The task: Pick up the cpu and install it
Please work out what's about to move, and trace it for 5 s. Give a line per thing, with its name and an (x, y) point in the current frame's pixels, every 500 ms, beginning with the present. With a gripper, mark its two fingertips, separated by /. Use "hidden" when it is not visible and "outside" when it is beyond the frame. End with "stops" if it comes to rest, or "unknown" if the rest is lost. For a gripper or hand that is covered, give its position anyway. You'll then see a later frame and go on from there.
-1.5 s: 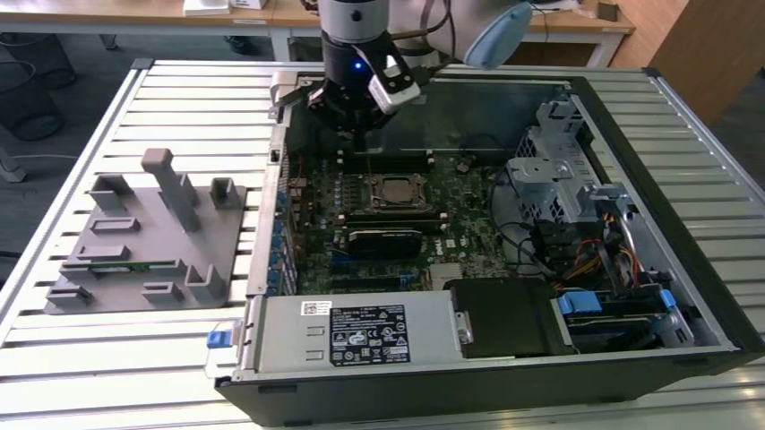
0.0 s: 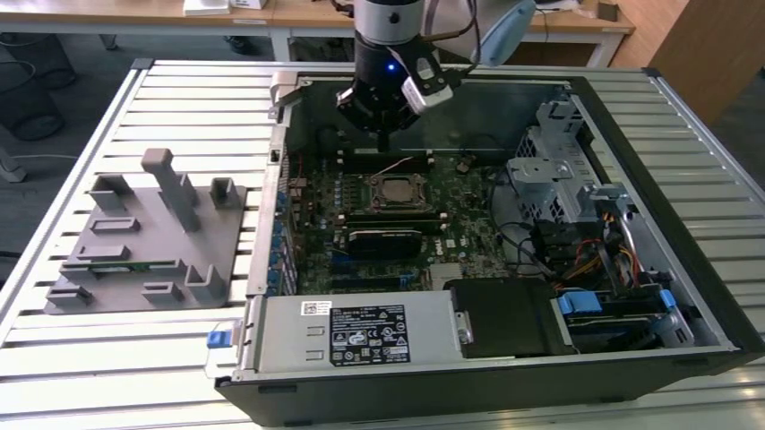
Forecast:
gripper: (381, 155)/(380, 155) (381, 155)/(380, 155) (383, 158)/(383, 158) (386, 161)/(386, 161) (389, 163)/(389, 163) (392, 163)/(392, 163) (394, 164)/(393, 164) (396, 166)/(395, 166) (397, 167)/(397, 167) stops

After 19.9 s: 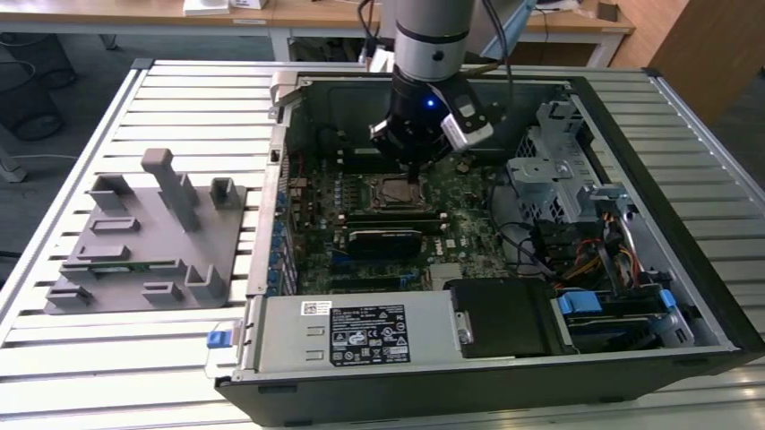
gripper: (410, 187)/(410, 187) (409, 192)/(408, 192) (407, 192)/(407, 192) (408, 199)/(407, 199) (406, 204)/(406, 204) (400, 205)/(400, 205) (396, 206)/(395, 206) (391, 209)/(390, 209) (389, 211)/(388, 211) stops

